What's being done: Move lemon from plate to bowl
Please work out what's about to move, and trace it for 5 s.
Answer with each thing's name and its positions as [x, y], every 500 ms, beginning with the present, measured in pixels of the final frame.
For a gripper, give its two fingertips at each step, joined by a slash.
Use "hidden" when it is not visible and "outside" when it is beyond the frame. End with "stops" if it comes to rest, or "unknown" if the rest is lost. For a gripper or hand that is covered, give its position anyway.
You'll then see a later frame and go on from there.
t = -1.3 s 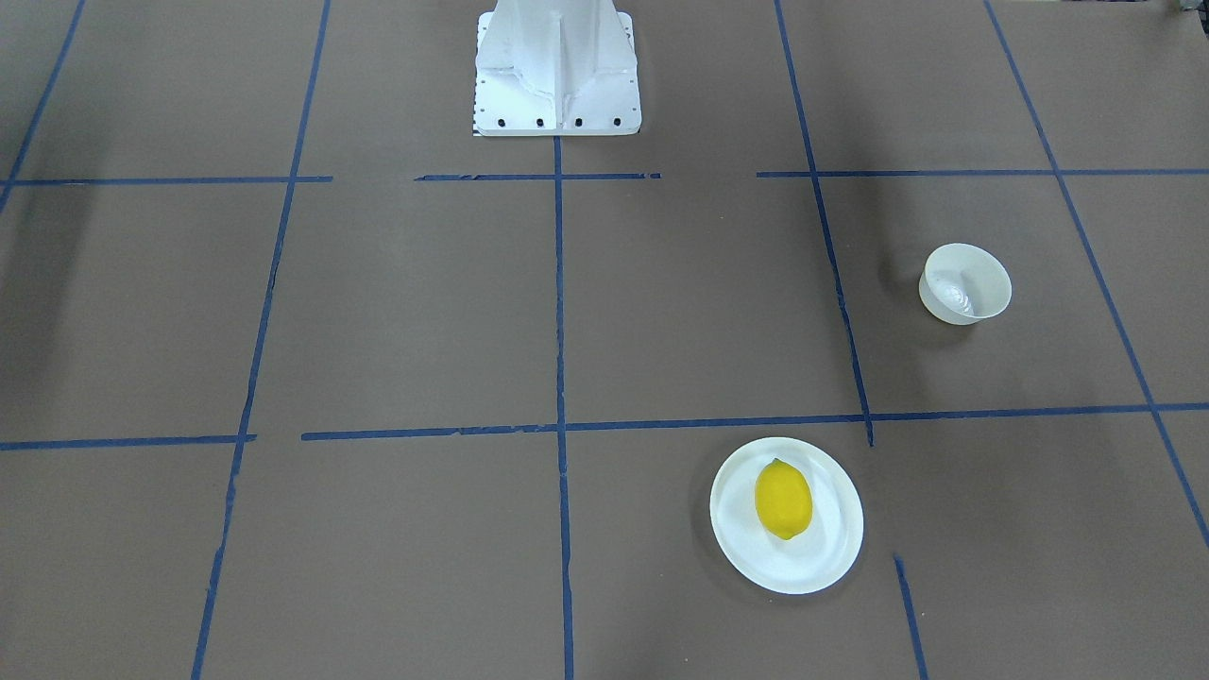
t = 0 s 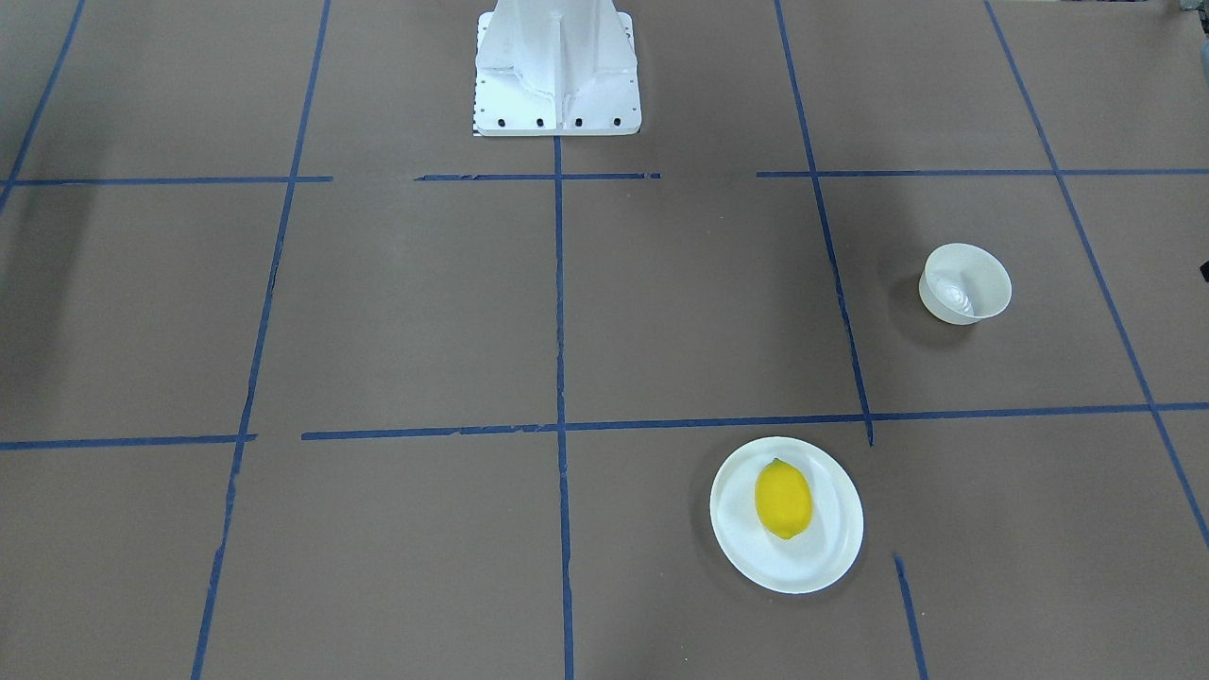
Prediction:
yellow lemon: [784, 499] [784, 499] [784, 499] [784, 499] [784, 499] [811, 478] [875, 429] [938, 380] [995, 320] [1036, 263] [1015, 267]
robot's left gripper: outside [1118, 410]/[1031, 385] [928, 469]/[847, 459] [829, 503]/[755, 504] [810, 506]/[740, 508] [809, 505]/[746, 507] [823, 508]/[770, 510] [937, 409]/[877, 404] [1047, 291]/[990, 286] [1051, 269]/[1000, 268] [1010, 273]/[963, 272]

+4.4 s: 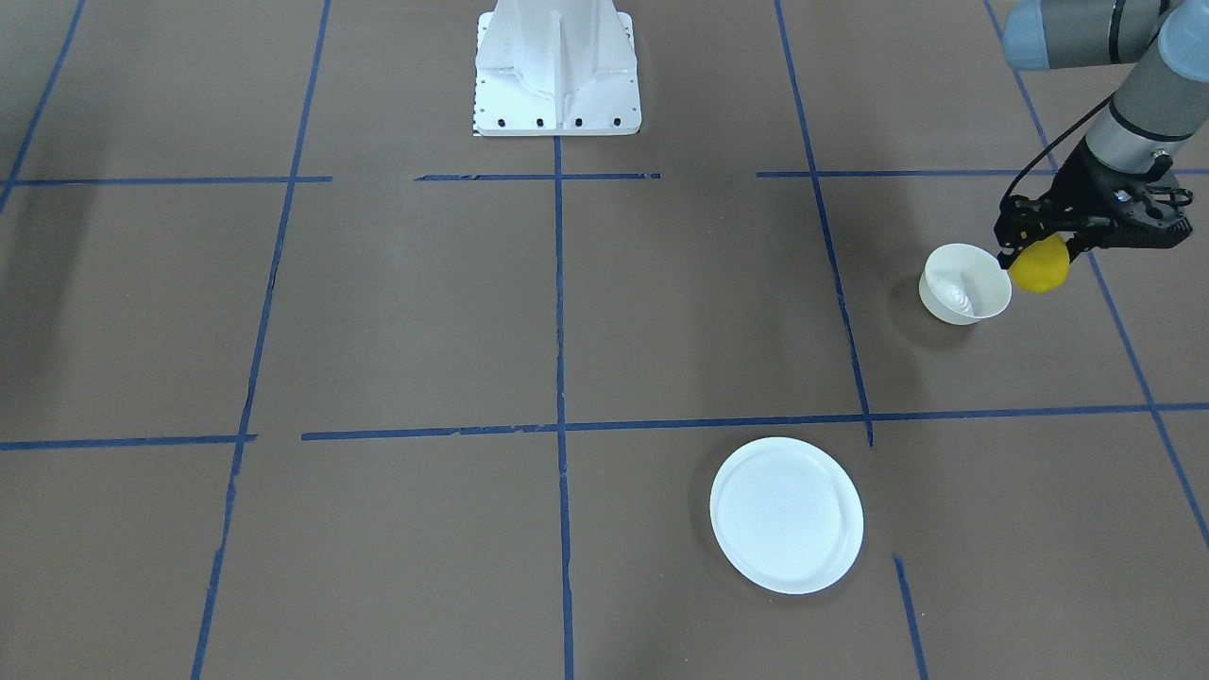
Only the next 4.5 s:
yellow lemon: [1039, 263] [1018, 266] [996, 270] [979, 273] [967, 277] stops
robot's left gripper: [1056, 270]/[1004, 268] [1015, 273]/[967, 272] [1002, 275]/[956, 275] [999, 275]/[952, 274] [1003, 269]/[941, 267] [1113, 273]/[1040, 265] outside outside outside outside

